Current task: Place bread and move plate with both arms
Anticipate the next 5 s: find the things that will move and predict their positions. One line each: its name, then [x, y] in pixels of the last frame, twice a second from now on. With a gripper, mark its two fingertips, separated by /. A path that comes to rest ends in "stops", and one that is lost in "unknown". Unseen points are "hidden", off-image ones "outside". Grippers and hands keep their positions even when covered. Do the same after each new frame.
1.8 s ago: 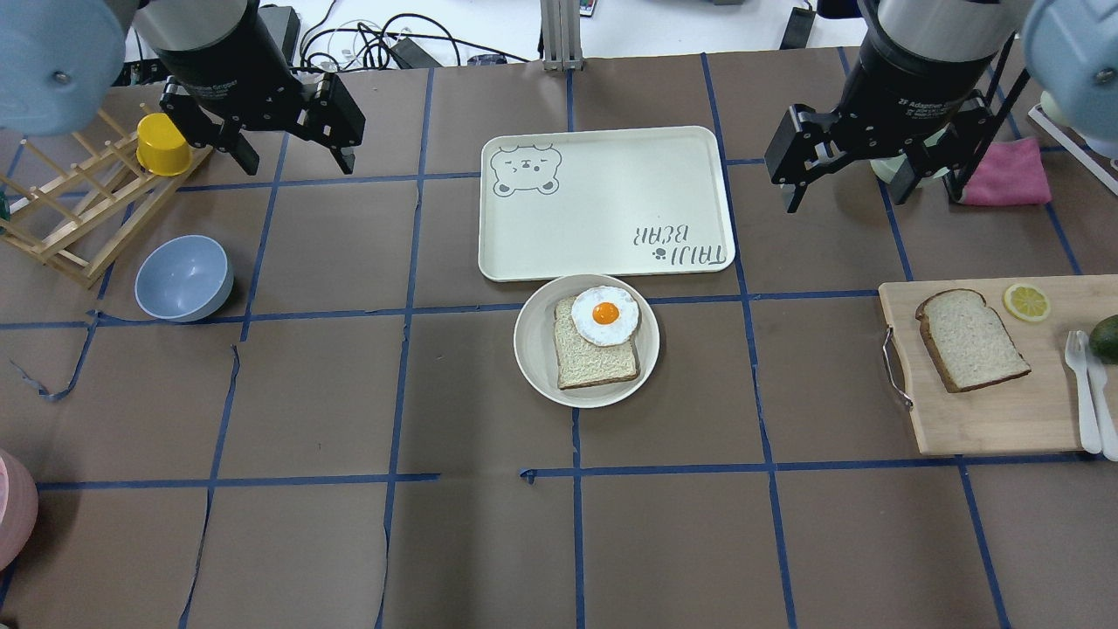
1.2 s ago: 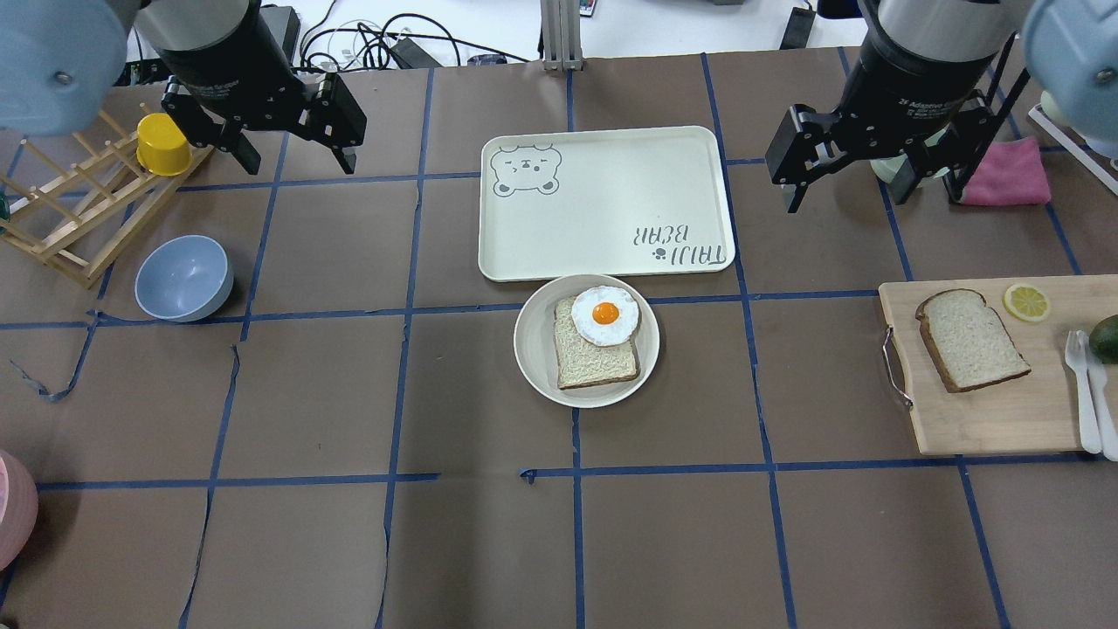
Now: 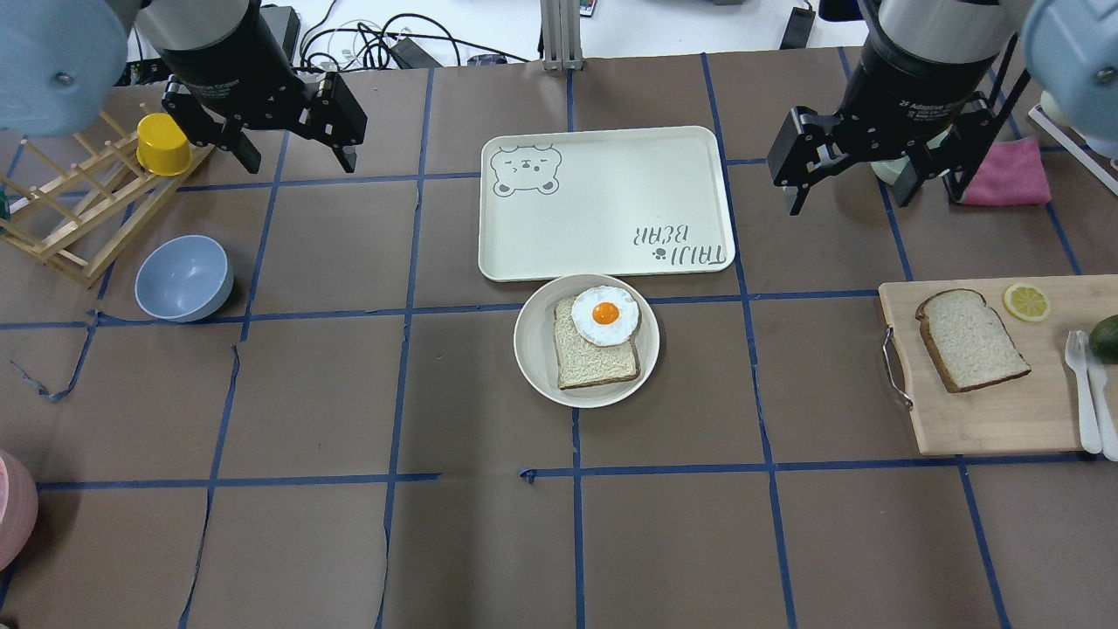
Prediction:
robot's right gripper: [795, 207]/[894, 200] [793, 207]/[891, 201] [797, 204]/[895, 197] [853, 202]/[950, 202] [872, 264]/[956, 271] [884, 294]/[938, 299] [904, 306]/[942, 310] [913, 313]/[951, 316] [918, 314]/[955, 317] [916, 316]/[952, 319] [923, 319]/[943, 321]

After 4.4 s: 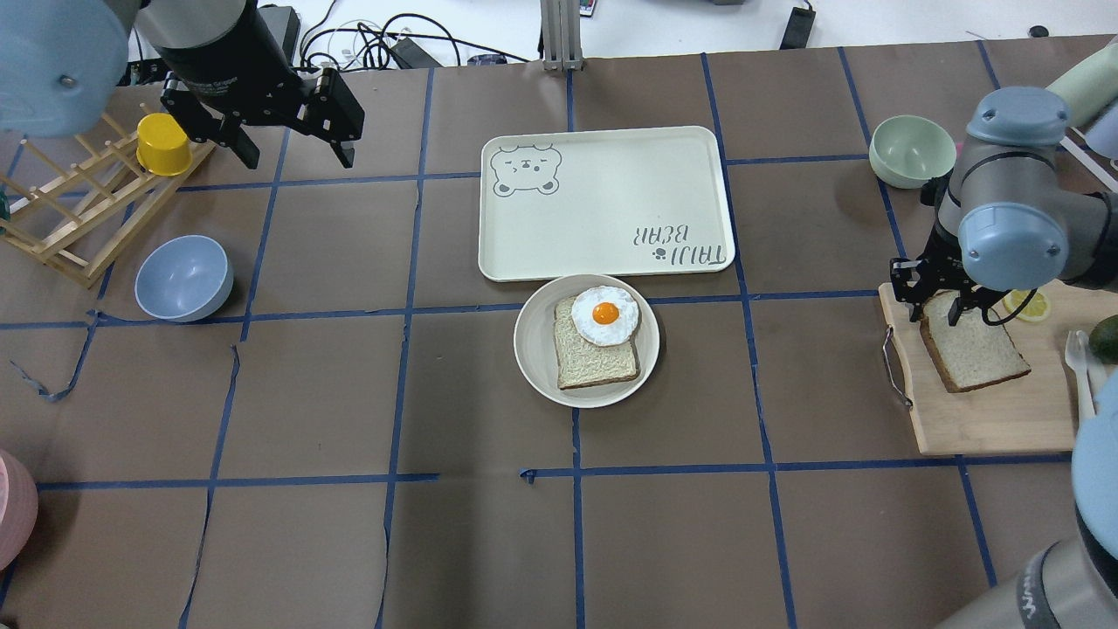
loose bread slice: [971, 341] [971, 341] [972, 341] [982, 322] [962, 288] [841, 280] [723, 294] [677, 306] [630, 318] [602, 323] [599, 320]
robot's right gripper: [916, 315]/[952, 319] [920, 318]/[947, 321] [929, 318]/[935, 319] [952, 296]/[957, 297] [970, 242]/[974, 242] [813, 231]/[817, 232] [681, 259]/[684, 261] [611, 278]/[614, 279] [590, 284]/[593, 285] [585, 289]/[588, 290] [568, 275]/[595, 283]

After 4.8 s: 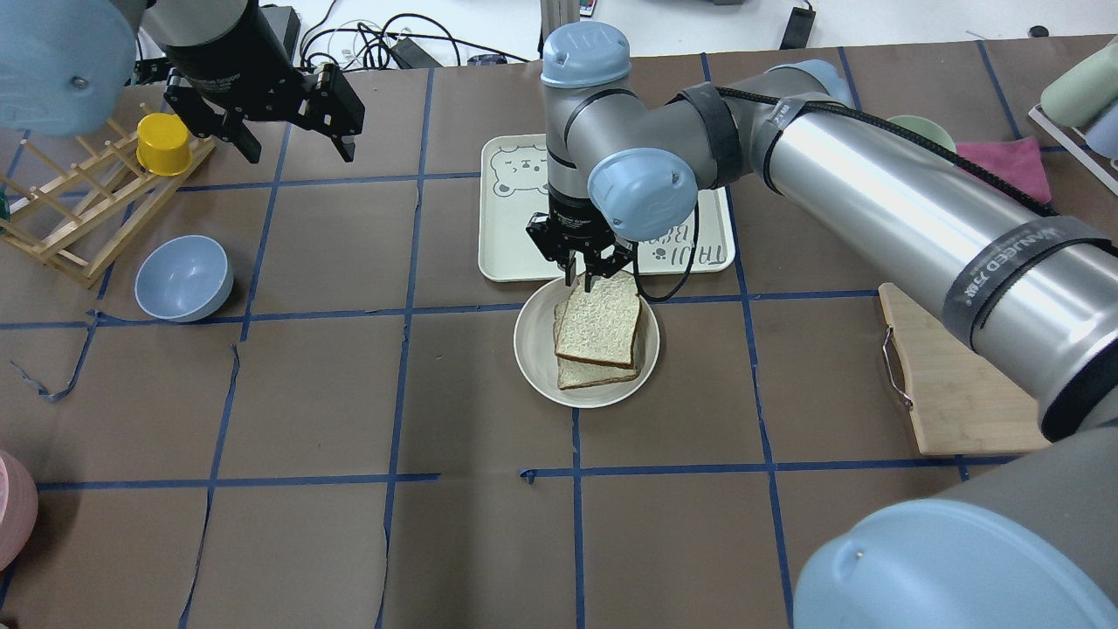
robot's left gripper: [261, 157]/[348, 155] [262, 157]/[348, 155] [263, 160]/[349, 157] [313, 194]/[391, 182] [372, 274]/[442, 254] [442, 324]/[508, 303] [469, 354]/[530, 329] [482, 362]/[540, 333] [489, 365]/[544, 337] [500, 371]/[541, 350] [513, 373]/[542, 359]
robot's right gripper: [578, 282]/[588, 285] [559, 249]/[614, 266] [661, 191]/[736, 201] [736, 176]/[823, 181] [756, 167]/[847, 173] [763, 167]/[857, 173] [769, 183]/[863, 185] [772, 190]/[867, 191] [775, 211]/[870, 210] stops

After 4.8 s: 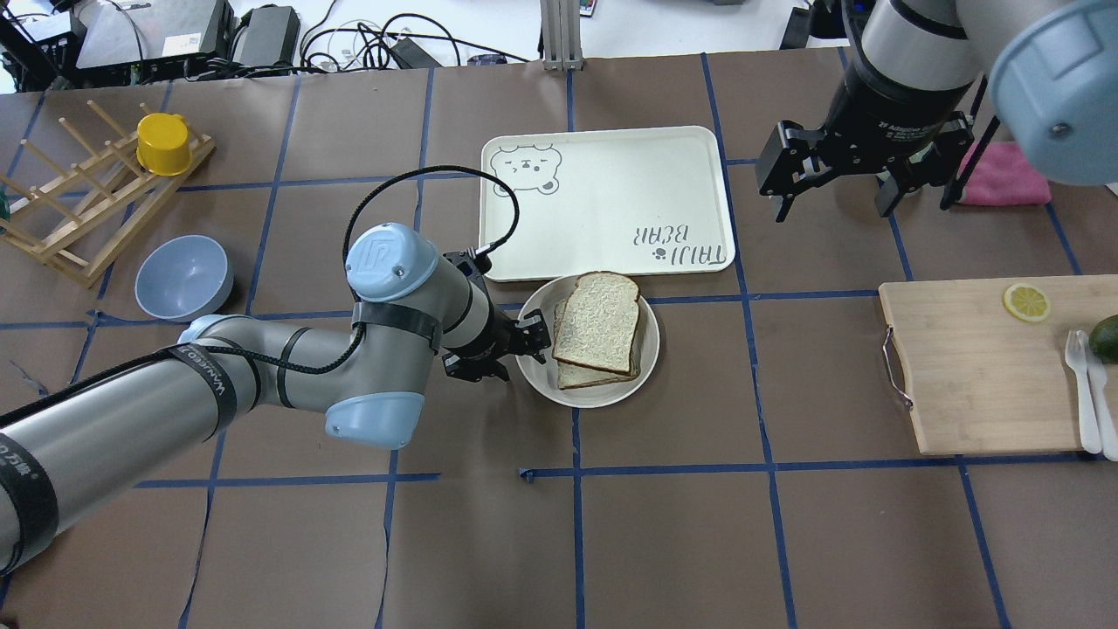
loose bread slice: [597, 321] [605, 322] [611, 321] [598, 282] [586, 238] [575, 169] [579, 154] [587, 156] [595, 158] [599, 162] [601, 168]
round cream plate: [587, 341] [592, 339] [597, 335] [587, 299] [577, 257] [565, 185] [569, 169] [578, 171] [586, 173] [590, 176] [592, 182]
bread slice topped with egg: [594, 344] [600, 342] [605, 338] [595, 302] [584, 261] [572, 191] [576, 176] [585, 178] [593, 179] [597, 183] [599, 187]
robot's left gripper: [507, 374]/[541, 357] [523, 371]/[539, 363] [530, 357]/[532, 356] [538, 333]/[540, 332] [507, 288]/[509, 287] [497, 213]/[499, 212] [503, 175]/[505, 174] [513, 181]/[515, 179] [529, 198]/[530, 197] [532, 203]/[534, 202] [534, 206]/[536, 204]

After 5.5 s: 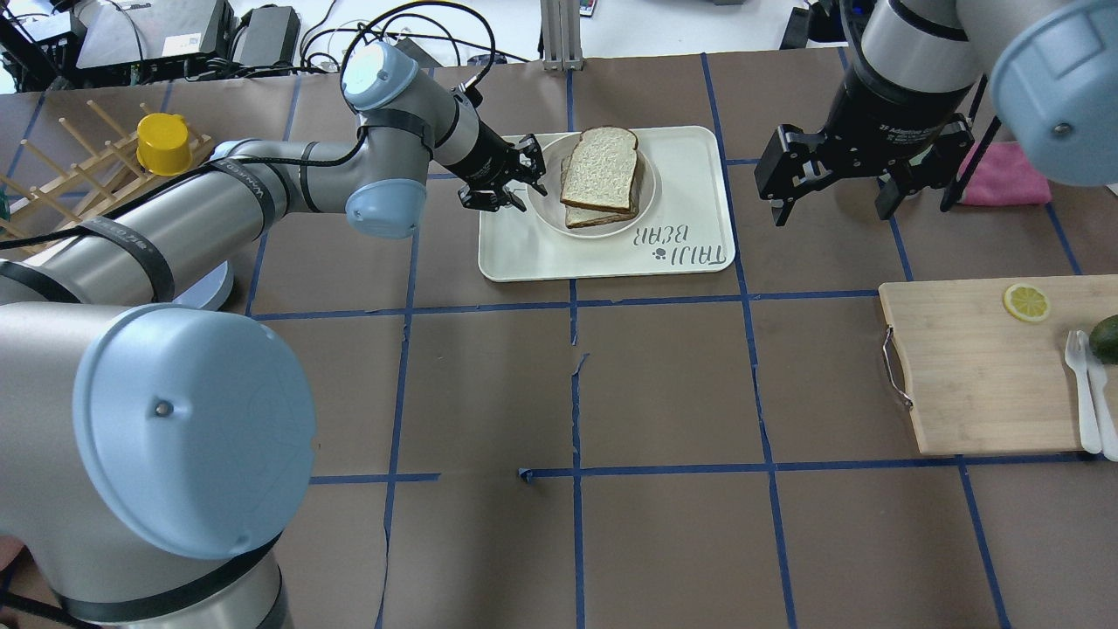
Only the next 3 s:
robot's left gripper: [525, 202]/[541, 190] [492, 184]/[520, 167] [406, 174]/[451, 164] [304, 175]/[373, 166] [284, 175]/[368, 163] [282, 178]/[367, 166] [279, 186]/[366, 174]

